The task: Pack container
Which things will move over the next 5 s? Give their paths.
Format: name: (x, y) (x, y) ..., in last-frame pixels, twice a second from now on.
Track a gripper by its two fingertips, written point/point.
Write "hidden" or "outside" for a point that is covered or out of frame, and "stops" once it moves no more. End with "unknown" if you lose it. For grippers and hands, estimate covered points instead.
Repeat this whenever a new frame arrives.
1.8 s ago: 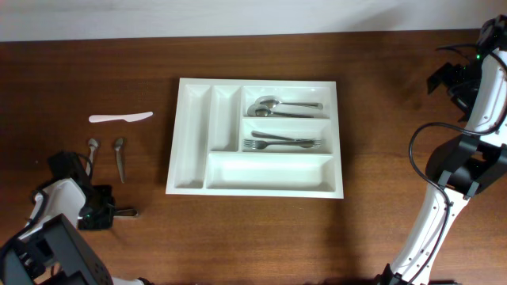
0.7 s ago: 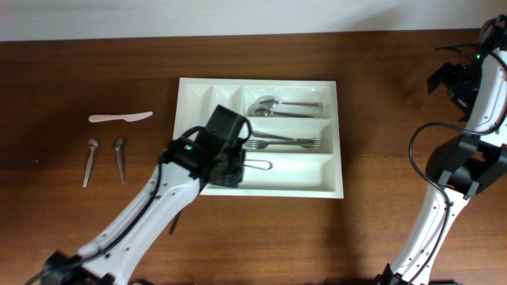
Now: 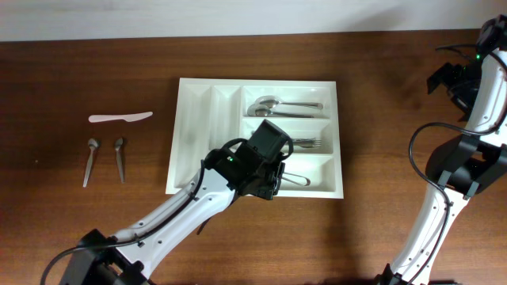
robot's left gripper: (278, 175)/(279, 171) (277, 177)/(278, 170) (275, 187)/(281, 163) (232, 126)/(251, 94) (100, 137)/(135, 115) (100, 158)/(137, 147) (103, 165)/(138, 155) (101, 166)/(136, 156) (103, 165)/(136, 153) (114, 162)/(117, 160) (126, 144)/(126, 144)

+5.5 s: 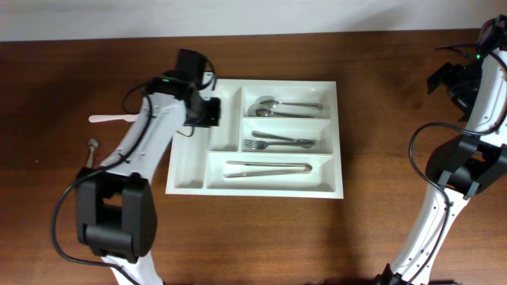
small metal spoon: (90, 161) (90, 161) (90, 161) (90, 161) (90, 161) (90, 161) (98, 160) (103, 154) (130, 113) (162, 95) (186, 107)
robot's left gripper: (208, 119)/(210, 119) (186, 112)/(222, 111) (66, 147)/(108, 143) (64, 156)/(104, 152) (74, 162)/(111, 157) (82, 166)/(118, 161) (93, 163)/(109, 160) (100, 157)/(100, 157) (121, 114)/(121, 114) (205, 84)/(205, 84) (221, 106)/(221, 106)

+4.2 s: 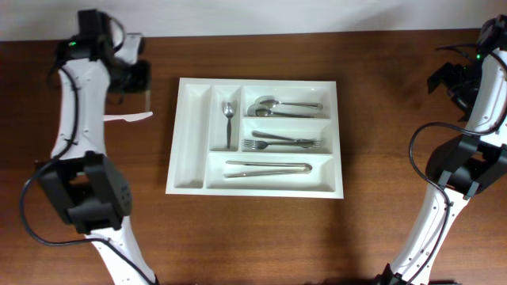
small metal spoon: (147, 89) (171, 100) (195, 111) (219, 123) stops
pale pink plastic knife: (121, 117) (121, 117) (121, 117) (121, 117) (121, 117) (121, 117) (121, 117) (121, 117) (123, 123) (124, 124) (131, 110)
robot's left gripper: (148, 85)/(148, 85) (220, 91)/(220, 91) (217, 111)/(225, 111) (170, 82)/(204, 73) (96, 116)/(100, 81) (100, 137)/(99, 106) (92, 136)/(89, 104) (102, 142)/(101, 113) (102, 137)/(103, 119) (103, 129)/(104, 124) (98, 90)/(100, 84)

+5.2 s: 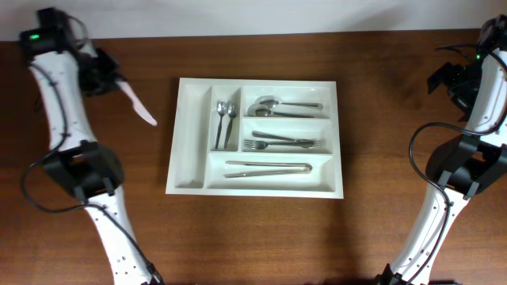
pale pink plastic knife: (135, 101) (186, 120) (198, 126) (199, 130) (201, 133) stops
robot's left gripper: (117, 83)/(121, 79) (196, 95)/(202, 96) (186, 96)/(192, 97) (183, 100)/(192, 100) (170, 99)/(205, 101) (143, 77)/(189, 79) (135, 157)/(186, 157) (139, 179)/(184, 173) (145, 166)/(189, 175) (136, 178)/(180, 183) (138, 181)/(182, 186)

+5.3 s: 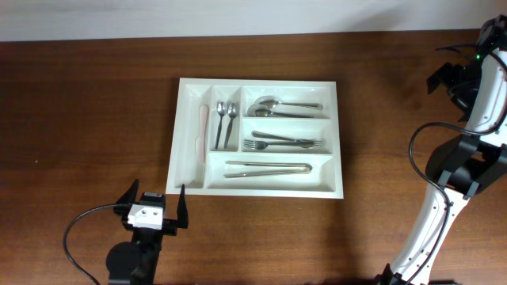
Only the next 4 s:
robot's right gripper: (430, 93)/(458, 118) (431, 93)/(458, 118) (470, 10)/(502, 41) (437, 74)/(475, 101) (396, 148)/(435, 160) (379, 164)/(414, 173) (368, 170)/(402, 180) stops

